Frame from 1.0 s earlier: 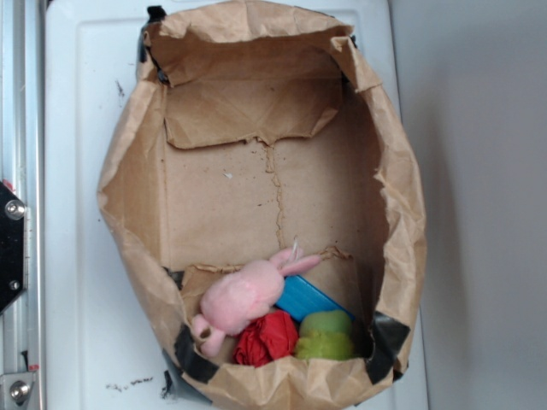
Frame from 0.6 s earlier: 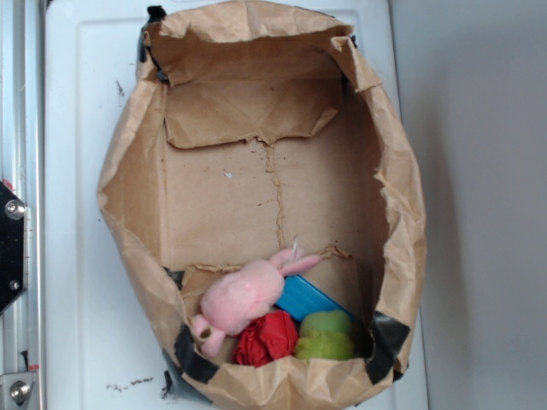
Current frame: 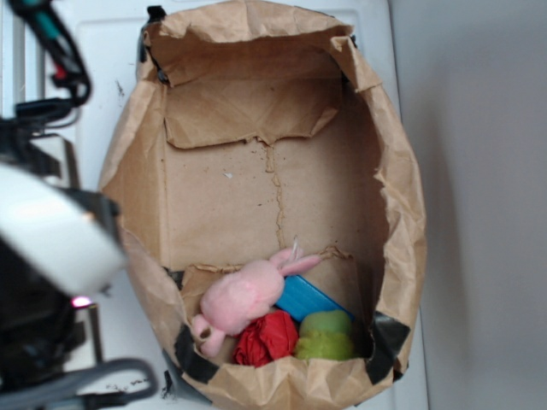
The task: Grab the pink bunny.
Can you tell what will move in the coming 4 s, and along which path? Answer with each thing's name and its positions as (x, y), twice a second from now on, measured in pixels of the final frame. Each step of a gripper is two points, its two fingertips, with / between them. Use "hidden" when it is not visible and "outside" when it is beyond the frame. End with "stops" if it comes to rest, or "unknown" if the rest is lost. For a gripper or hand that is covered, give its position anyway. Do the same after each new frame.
pink plush bunny: (245, 296) (245, 296) (245, 296) (245, 296) (245, 294) (245, 293) (241, 291) (231, 268) (250, 208)
blue block: (311, 304) (311, 304) (311, 304) (313, 303) (316, 301) (319, 299) stops
black robot gripper: (56, 329)/(47, 205) (217, 297)/(212, 198) (257, 289)/(247, 206) (270, 294)/(255, 222) (264, 307)/(245, 243) (258, 320)/(234, 265) (251, 311)/(231, 275) (244, 290)/(220, 251) (273, 229)/(243, 186)

